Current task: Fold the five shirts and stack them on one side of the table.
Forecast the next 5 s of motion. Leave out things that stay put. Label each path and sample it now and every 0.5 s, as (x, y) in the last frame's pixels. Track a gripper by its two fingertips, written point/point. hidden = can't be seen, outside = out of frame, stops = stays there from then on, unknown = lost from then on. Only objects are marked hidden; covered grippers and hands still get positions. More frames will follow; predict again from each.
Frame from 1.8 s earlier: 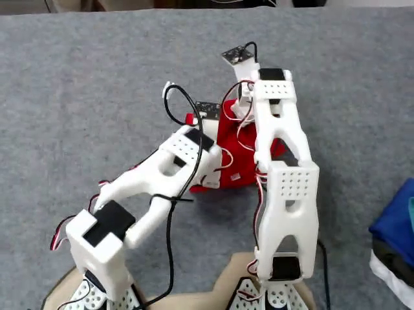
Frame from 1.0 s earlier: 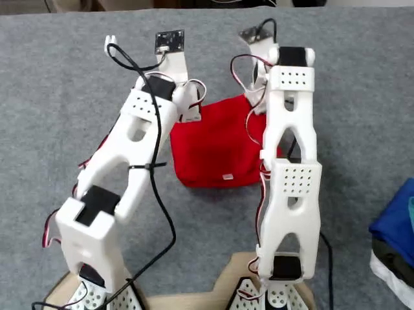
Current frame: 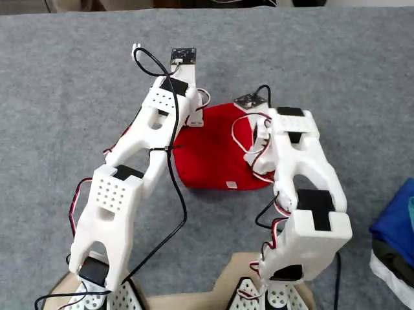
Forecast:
red folded shirt: (224, 147) (223, 146) (223, 146) (223, 146) (223, 146) (223, 146) (221, 144) (227, 141) (361, 158) hidden hidden
left gripper: (186, 134)/(179, 132) (158, 134)/(149, 133) (129, 134)/(119, 133) (98, 137)/(88, 138) (65, 150)/(56, 154) (65, 150)/(56, 154) (65, 150)/(56, 154) (65, 150)/(56, 153) (62, 144)/(52, 147) stops
right gripper: (260, 168)/(270, 163) (255, 170)/(267, 170) (250, 171)/(264, 177) (244, 169)/(260, 181) (238, 157)/(254, 177) (235, 160)/(248, 178) (234, 162)/(239, 169) (248, 151)/(254, 158) (374, 148)/(379, 155) outside outside

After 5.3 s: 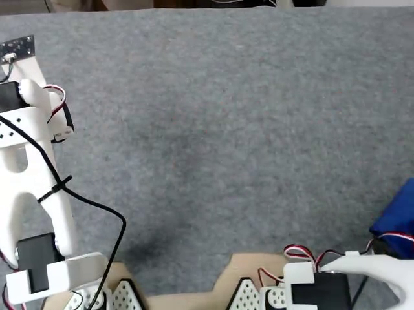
left gripper: (60, 141)/(51, 143) (59, 150)/(50, 153) (58, 160)/(49, 162) (70, 171)/(61, 172) (90, 183)/(82, 183) (101, 192)/(92, 191) (105, 200)/(96, 198) stops
right gripper: outside outside (317, 188)/(325, 192) (304, 191)/(313, 193) (283, 196)/(292, 195) (274, 204)/(282, 202) (272, 214)/(280, 212) stops

